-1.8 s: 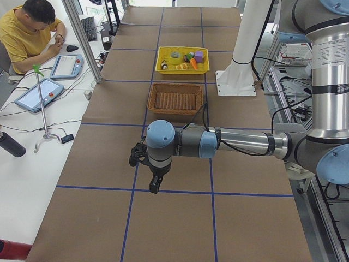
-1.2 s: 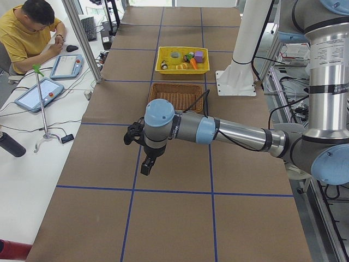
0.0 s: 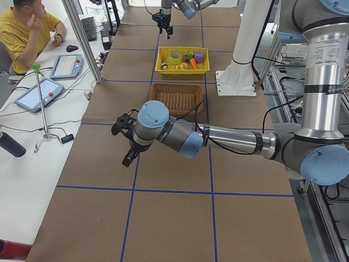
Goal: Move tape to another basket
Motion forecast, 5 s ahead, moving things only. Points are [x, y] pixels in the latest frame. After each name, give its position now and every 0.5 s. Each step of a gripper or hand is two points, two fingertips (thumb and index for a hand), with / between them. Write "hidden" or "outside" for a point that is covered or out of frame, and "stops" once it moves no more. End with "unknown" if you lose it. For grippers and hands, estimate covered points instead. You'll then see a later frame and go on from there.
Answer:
yellow tape roll: [175, 57] [175, 57] [175, 57] [170, 52] [161, 42] hidden hidden hidden hidden hidden hidden
hand on the left: [31, 19]/[34, 14] [28, 18]/[30, 14] [25, 17]/[25, 13] [23, 17]/[23, 13] [23, 17]/[23, 13] [21, 17]/[21, 13] [19, 18]/[19, 14] [17, 18]/[17, 14] [18, 18]/[19, 14] [20, 18]/[21, 14] [22, 18]/[24, 14]
robot's left gripper: [127, 163]/[140, 146] [128, 163]/[140, 147] [128, 163]/[140, 147] [128, 163]/[140, 147] [128, 161]/[140, 145] [127, 140]/[141, 127] [127, 102]/[139, 89] [142, 71]/[153, 58] [149, 61]/[159, 49] [153, 61]/[163, 49] [158, 61]/[165, 51]
robot's right gripper: [167, 37]/[160, 33] [172, 50]/[165, 45] [173, 54]/[168, 51] [168, 52]/[166, 51] [156, 36]/[154, 34] [152, 35]/[151, 34] [153, 46]/[152, 45] [156, 53]/[155, 52] [159, 56]/[158, 56] stops

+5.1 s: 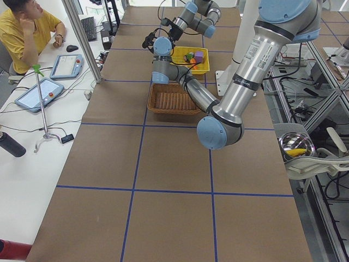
yellow tape roll: hidden hidden hidden hidden [164, 81] [165, 92] [166, 97] [166, 100] stops
hand on the left: [22, 18]/[24, 14] [22, 18]/[24, 14] [22, 18]/[23, 13] [23, 18]/[23, 13] [23, 18]/[23, 13] [24, 18]/[25, 14] [22, 19]/[23, 14] [22, 20]/[22, 15] [30, 19]/[32, 15] [36, 21]/[38, 17] [43, 26]/[45, 22]
robot's left gripper: [158, 60]/[164, 52] [157, 59]/[161, 52] [157, 65]/[160, 57] [161, 76]/[161, 68] [166, 87]/[166, 79] [166, 95]/[167, 87] [158, 97]/[160, 83] [135, 103]/[140, 89] [112, 133]/[121, 119] [109, 171]/[121, 155] [130, 192]/[137, 173]
robot's right gripper: [160, 55]/[159, 54] [169, 51]/[164, 49] [160, 43]/[156, 40] [147, 29]/[145, 24] [149, 12]/[148, 7] [155, 4]/outside [156, 3]/outside [158, 3]/outside [164, 2]/outside stops

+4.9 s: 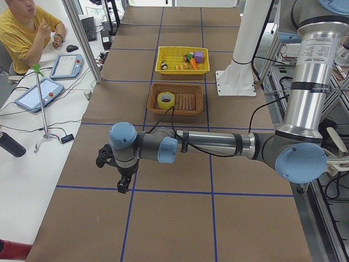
hand on the left: [42, 23]/[43, 19] [53, 41]/[57, 41] [54, 43]/[59, 44] stops
robot's left gripper: [128, 191]/[136, 172] [139, 197]/[145, 178] [137, 194]/[143, 174] [135, 193]/[142, 173] [135, 193]/[142, 174] [136, 194]/[143, 174] [138, 196]/[145, 176] stops

